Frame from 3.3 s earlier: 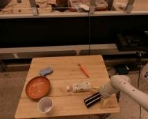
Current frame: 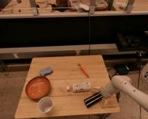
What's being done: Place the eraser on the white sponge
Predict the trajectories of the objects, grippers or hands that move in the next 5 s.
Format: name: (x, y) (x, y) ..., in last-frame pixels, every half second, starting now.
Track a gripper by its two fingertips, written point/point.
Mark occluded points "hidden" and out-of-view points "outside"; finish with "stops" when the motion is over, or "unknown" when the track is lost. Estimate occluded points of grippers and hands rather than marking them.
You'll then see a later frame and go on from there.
black and white striped eraser: (93, 100) (93, 100) (93, 100) (93, 100) (93, 101) (94, 98) (93, 89) (82, 78) (72, 67) (67, 63) (62, 63)
robot's right gripper: (101, 104)/(92, 90) (101, 104)/(92, 90) (101, 104)/(92, 89) (98, 101)/(93, 93) (95, 97)/(95, 96) (98, 95)/(97, 94) (97, 85)/(96, 84) (85, 74)/(85, 73) (75, 64)/(75, 63) (70, 58)/(70, 57) (66, 61)/(66, 60)

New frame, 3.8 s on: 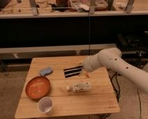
black and white striped eraser: (74, 72) (69, 63) (63, 62) (60, 64) (57, 64) (55, 65) (51, 65) (50, 66) (48, 66) (48, 67) (47, 67)
robot's right gripper: (78, 68)/(77, 67) (73, 59)/(73, 58) (67, 61)/(66, 59) (64, 60)/(63, 59) (61, 61)/(61, 60) (58, 61)/(58, 61) (55, 62)/(54, 61) (52, 63)/(52, 62) (52, 63)/(52, 62) stops

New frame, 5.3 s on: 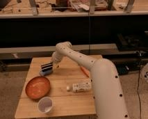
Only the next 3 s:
robot's right gripper: (51, 64)/(50, 63) (51, 65)/(50, 62) (51, 65)/(50, 62) (51, 65)/(49, 62) (51, 67)/(49, 60) (52, 68)/(48, 59) (52, 69)/(48, 58)

